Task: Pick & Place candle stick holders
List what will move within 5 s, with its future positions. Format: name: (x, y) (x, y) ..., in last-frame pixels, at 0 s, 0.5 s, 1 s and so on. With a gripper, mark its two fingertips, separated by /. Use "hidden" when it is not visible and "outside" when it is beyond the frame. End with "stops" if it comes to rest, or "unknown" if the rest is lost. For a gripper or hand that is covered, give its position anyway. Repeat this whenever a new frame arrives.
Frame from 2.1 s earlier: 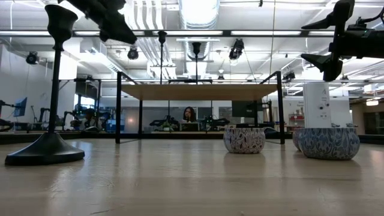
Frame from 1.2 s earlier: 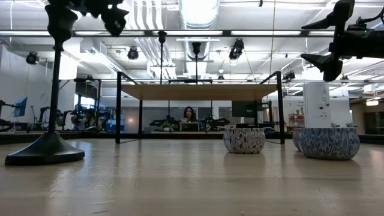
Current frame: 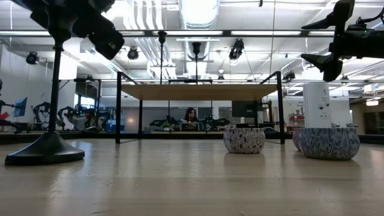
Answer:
black candlestick holder: (52, 88) (52, 88) (52, 88) (52, 88) (52, 88) (50, 89) (52, 88) (64, 77) (79, 64) (113, 45) (152, 33)
robot's left gripper: (121, 34)/(113, 26) (105, 42)/(96, 33) (66, 57)/(51, 46) (62, 76)/(44, 67) (70, 72)/(50, 62) (68, 61)/(62, 58) (74, 61)/(73, 60) (80, 56)/(79, 56) (98, 30)/(97, 30) (124, 19)/(123, 18) (157, 3)/(157, 3)
robot's right gripper: (301, 29)/(299, 55) (301, 29)/(299, 55) (301, 29)/(299, 55) (301, 29)/(299, 55) (301, 29)/(299, 55) (301, 29)/(299, 55) (301, 29)/(299, 55) (301, 29)/(299, 55) (301, 29)/(299, 55) (311, 2)/(306, 29) outside/(290, 15)

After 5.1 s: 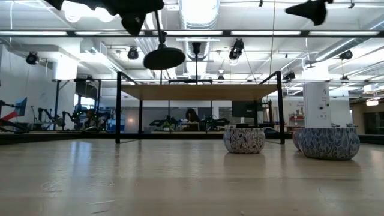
black candlestick holder: (160, 30) (169, 30) (171, 24) (177, 20) (179, 21) (183, 19) (185, 17) (186, 16) (187, 15) (184, 17) (182, 17)
robot's left gripper: (161, 3)/(161, 3) (169, 6)/(169, 5) outside outside outside outside outside outside outside outside outside
robot's right gripper: outside/(282, 12) outside/(283, 5) outside outside outside outside/(232, 9) outside/(203, 18) outside/(184, 13) outside/(180, 8) (176, 1)/(178, 4) (177, 2)/(177, 3)

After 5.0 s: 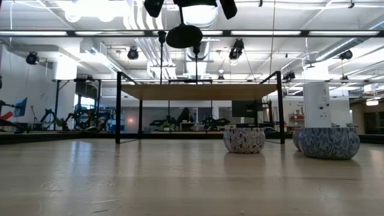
black candlestick holder: (182, 17) (184, 17) (211, 13) (228, 11) (233, 13) (236, 15) (238, 16) (242, 21) (237, 30) (236, 42) (231, 53)
robot's left gripper: outside outside outside (127, 7)/outside (108, 44)/(99, 39) (103, 66)/(95, 64) (102, 62)/(96, 62) (98, 53)/(90, 49) stops
robot's right gripper: (177, 2)/(177, 3) (178, 3)/(178, 3) outside outside outside (229, 4)/(229, 4) (230, 6)/(230, 6) (237, 11)/(237, 11) (232, 30)/(232, 30) (233, 45)/(233, 45) (225, 55)/(225, 55)

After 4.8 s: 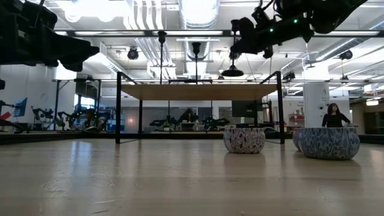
black candlestick holder: (233, 49) (228, 59) (231, 64) (232, 66) (233, 67) stops
robot's right gripper: (230, 49)/(230, 49) (225, 60)/(225, 60) (227, 65)/(227, 65) (228, 67)/(228, 67) (229, 70)/(229, 70) (229, 70)/(229, 71) (228, 70)/(231, 71) (240, 63)/(245, 65) (255, 56)/(259, 60) outside outside

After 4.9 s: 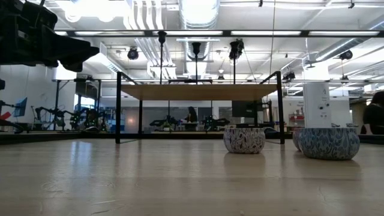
robot's right gripper: outside outside outside (296, 27)/(299, 40) (288, 41)/(297, 52) (287, 69)/(302, 80) (297, 106)/(322, 115) (286, 109)/(309, 122) (296, 114)/(316, 123) (304, 139)/(322, 142) (304, 154)/(321, 151)

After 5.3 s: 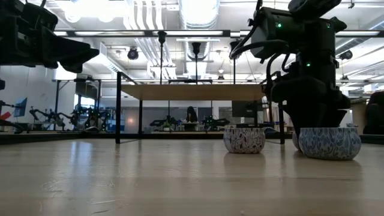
pink patterned round candle holder: (314, 140) (313, 140) (314, 136) (307, 116) (288, 76) (266, 71) (243, 66) (221, 62) (207, 66) (204, 69) (203, 66)
robot's right gripper: (307, 153)/(323, 150) (310, 153)/(323, 150) (312, 150)/(324, 148) (307, 132)/(319, 134) (283, 83)/(294, 91) (254, 61)/(264, 70) (238, 52)/(248, 63) (215, 63)/(224, 73) (203, 71)/(209, 78) (199, 70)/(210, 76) (194, 68)/(211, 76)

